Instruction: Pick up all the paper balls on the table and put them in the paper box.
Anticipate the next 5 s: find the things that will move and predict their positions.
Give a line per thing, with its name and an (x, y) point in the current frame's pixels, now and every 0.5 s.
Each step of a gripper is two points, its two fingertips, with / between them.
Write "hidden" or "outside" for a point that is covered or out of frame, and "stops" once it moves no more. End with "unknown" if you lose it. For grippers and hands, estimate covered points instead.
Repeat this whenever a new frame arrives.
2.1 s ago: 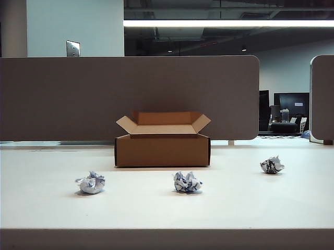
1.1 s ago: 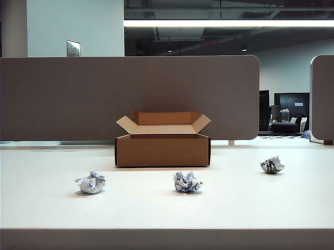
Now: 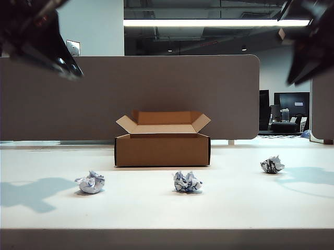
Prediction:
crumpled paper ball with faint blue marks: (91, 183) (91, 183) (91, 183) (91, 183) (89, 183) (90, 182) (97, 175) (124, 121) (138, 80) hidden hidden
crumpled paper ball with black marks: (272, 165) (272, 165) (272, 165) (272, 165) (272, 165) (275, 165) (281, 166) (258, 135) (220, 85) hidden hidden
robot's left gripper: (75, 77)/(78, 76) (77, 149)/(96, 147) (80, 169)/(100, 169) (83, 187)/(103, 189) (87, 189)/(100, 190) (89, 190)/(97, 191) (93, 188)/(97, 188) (129, 102)/(131, 102) (138, 96)/(140, 96) (138, 104)/(147, 103) (123, 78)/(131, 75)
robot's right gripper: (288, 84)/(296, 85) (270, 127)/(299, 126) (270, 124)/(300, 123) (271, 130)/(300, 128) (264, 157)/(293, 157) (258, 168)/(286, 169) (269, 170)/(277, 171) (256, 146)/(257, 147) (196, 72)/(197, 73) (180, 95)/(191, 101) (193, 77)/(205, 84)

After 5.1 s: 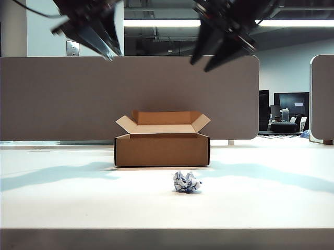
crumpled paper ball with dark blue marks: (187, 182) (187, 182) (187, 182) (185, 178) (178, 168) (175, 130) (175, 80) hidden hidden hidden hidden
robot's left gripper: (109, 57)/(118, 53) (9, 6)/outside outside outside outside outside outside outside outside outside outside
robot's right gripper: (191, 65)/(204, 72) (169, 103)/(194, 103) (177, 166)/(206, 164) (163, 185)/(201, 182) (180, 189)/(186, 189) (154, 80)/(158, 81) (167, 92)/(174, 92) (159, 86)/(174, 88) outside outside outside

